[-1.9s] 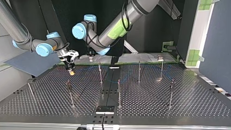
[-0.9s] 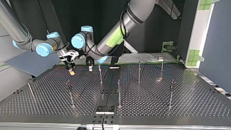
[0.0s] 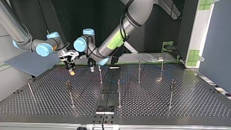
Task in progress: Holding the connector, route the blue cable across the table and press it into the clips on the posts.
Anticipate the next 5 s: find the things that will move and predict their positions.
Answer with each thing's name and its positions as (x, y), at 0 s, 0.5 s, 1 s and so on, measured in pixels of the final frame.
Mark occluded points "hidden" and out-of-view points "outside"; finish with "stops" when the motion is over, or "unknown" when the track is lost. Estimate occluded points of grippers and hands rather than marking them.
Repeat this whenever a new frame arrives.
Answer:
blue cable: (125, 80) (124, 80) (123, 80) (122, 80) (121, 80) (120, 80) (119, 80) stops
robot's left gripper: (92, 69) (91, 68) (89, 69) (86, 71) (83, 71) (79, 72) (78, 78) (79, 84) (77, 85) (79, 89) (83, 90)
robot's right gripper: (74, 71) (74, 72) (72, 74) (69, 76) (65, 77) (60, 80) (59, 82) (56, 84) stops

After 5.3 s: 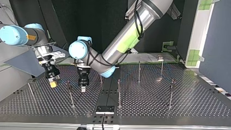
robot's left gripper: (83, 91) (81, 87) (80, 79) (79, 70) (74, 68) (76, 71) (78, 70) (82, 67) (87, 62) (91, 57) (96, 52)

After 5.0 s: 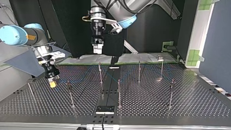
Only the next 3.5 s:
robot's left gripper: (96, 52) (102, 46) (108, 40) (113, 35) stops

